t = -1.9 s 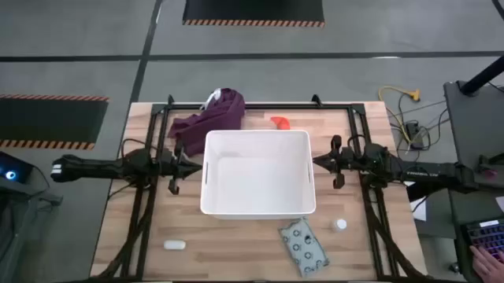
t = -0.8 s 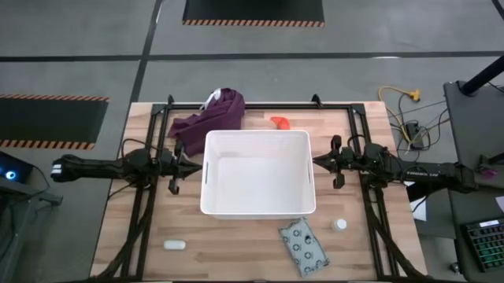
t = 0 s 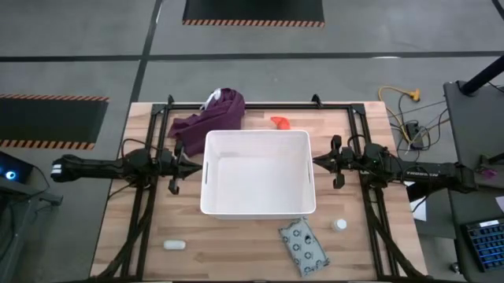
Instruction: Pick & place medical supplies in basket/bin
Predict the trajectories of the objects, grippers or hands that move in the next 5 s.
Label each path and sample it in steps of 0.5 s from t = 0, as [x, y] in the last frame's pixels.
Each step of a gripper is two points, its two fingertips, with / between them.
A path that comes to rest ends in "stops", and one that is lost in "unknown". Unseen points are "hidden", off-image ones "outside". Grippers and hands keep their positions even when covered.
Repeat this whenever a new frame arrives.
robot's right gripper: [313, 161]/[313, 159] [313, 162]/[313, 161] [313, 155]/[313, 154] [321, 158]/[317, 152] [338, 163]/[335, 152] [347, 190]/[343, 180] [351, 230]/[349, 218] [338, 235]/[341, 222] [338, 230]/[344, 212] [336, 230]/[341, 213] [337, 227]/[341, 217]

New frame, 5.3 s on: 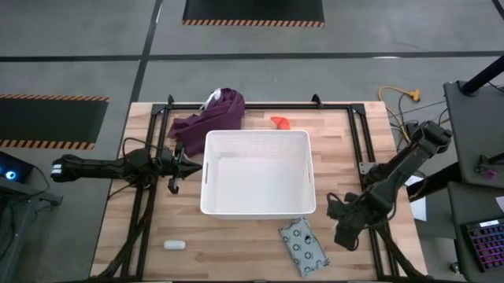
white capped bottle: hidden [310, 205] hidden hidden hidden hidden hidden [278, 180] stops
robot's right gripper: [338, 232]/[340, 225] [317, 225]/[316, 216] [281, 165]/[283, 156] [276, 171]/[277, 163] [276, 183]/[276, 175] [276, 183]/[276, 169] [283, 177]/[285, 161] [330, 244]/[323, 226] [320, 249]/[325, 236] [313, 243]/[320, 233] [306, 237]/[314, 229]

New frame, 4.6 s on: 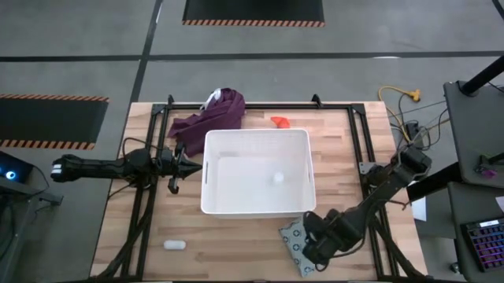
grey patterned pouch: [304, 247] [304, 247] [305, 247] [306, 250] [293, 216] [280, 183] [269, 155] [268, 153] [269, 149] [269, 148] [267, 145]
robot's right gripper: [311, 244]/[318, 234] [305, 239]/[313, 231] [307, 238]/[313, 231] [313, 239]/[314, 238] [312, 248]/[312, 248] [290, 190]/[290, 189] [271, 142]/[271, 142] [265, 143]/[265, 143] [268, 138]/[268, 138] [270, 135]/[271, 130] [270, 133]/[272, 122]

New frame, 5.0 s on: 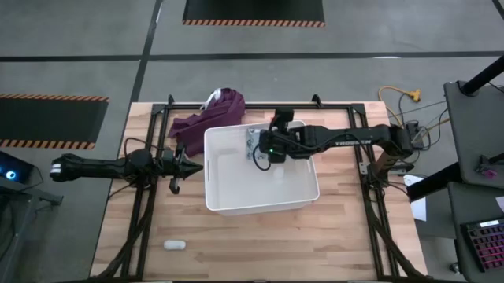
grey patterned pouch: [267, 145] [253, 154] stops
robot's left gripper: [203, 168]/[203, 168] [203, 168]/[203, 168] [203, 168]/[203, 168] [203, 168]/[203, 168] [203, 166]/[203, 166] [203, 161]/[202, 165] [175, 140]/[170, 149] [191, 159]/[183, 170] [196, 205]/[187, 214] [184, 240]/[177, 250] [172, 245]/[171, 255]
robot's right gripper: [270, 133]/[272, 122] [262, 132]/[265, 119] [258, 142]/[260, 128] [298, 149]/[297, 137] [328, 158]/[325, 151] [328, 161]/[326, 156] [329, 157]/[327, 154] [329, 157]/[327, 155] [329, 157]/[327, 155] [326, 159]/[324, 157] [325, 159]/[324, 157]

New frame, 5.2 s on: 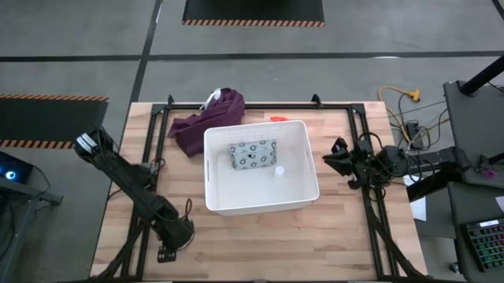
white gauze roll: hidden hidden hidden hidden hidden [206, 182] [216, 167] [226, 179] [235, 177] stops
robot's left gripper: [174, 249]/[173, 258] [181, 247]/[181, 256] [178, 245]/[177, 255] [175, 250]/[175, 252] [176, 251]/[174, 253] [208, 180]/[208, 183] [223, 158]/[224, 162] [224, 153]/[226, 167] [210, 132]/[212, 141] [201, 126]/[203, 133] [212, 91]/[217, 97]
robot's right gripper: [325, 160]/[323, 157] [324, 160]/[323, 157] [325, 160]/[323, 157] [325, 159]/[324, 157] [325, 159]/[324, 157] [325, 158]/[324, 156] [325, 158]/[324, 156] [325, 158]/[324, 156] [333, 151]/[332, 149] [332, 142]/[332, 139] [315, 150]/[315, 148]

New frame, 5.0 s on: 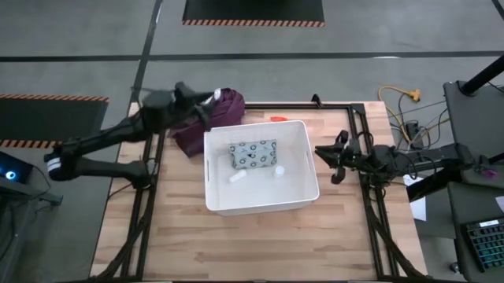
robot's left gripper: [212, 91]/[217, 97] [222, 63]/[227, 68] [222, 60]/[227, 65] [209, 48]/[216, 53] [217, 60]/[223, 65] [246, 70]/[249, 75] [262, 86]/[263, 94] [269, 93]/[269, 102] [273, 110]/[273, 119] [279, 114]/[280, 123] [282, 116]/[282, 121]
robot's right gripper: [315, 150]/[315, 148] [325, 131]/[326, 130] [336, 126]/[338, 126] [335, 127]/[337, 127] [325, 135]/[327, 134] stops

